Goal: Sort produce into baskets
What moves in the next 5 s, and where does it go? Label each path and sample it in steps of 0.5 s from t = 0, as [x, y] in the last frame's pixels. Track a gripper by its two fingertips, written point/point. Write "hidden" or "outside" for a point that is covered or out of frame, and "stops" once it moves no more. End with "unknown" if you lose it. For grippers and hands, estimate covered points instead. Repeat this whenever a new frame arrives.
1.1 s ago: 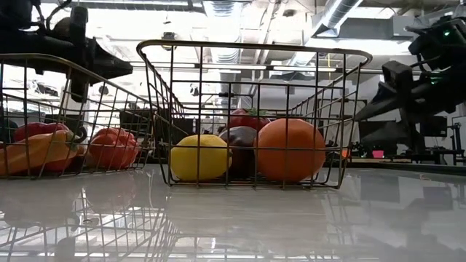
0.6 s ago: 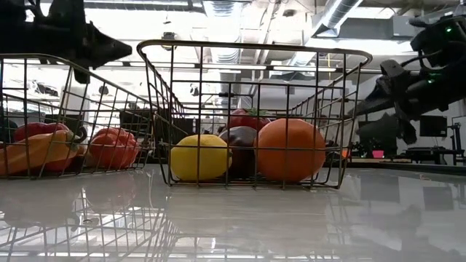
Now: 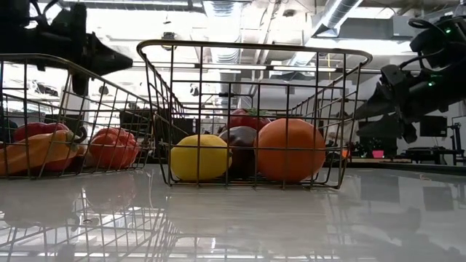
robot's left gripper: [132, 62]/[133, 61] [132, 67]/[133, 66] [132, 67]/[132, 65] [125, 101]/[125, 100] stops
robot's right gripper: [349, 120]/[357, 135] [356, 69]/[356, 92] stops

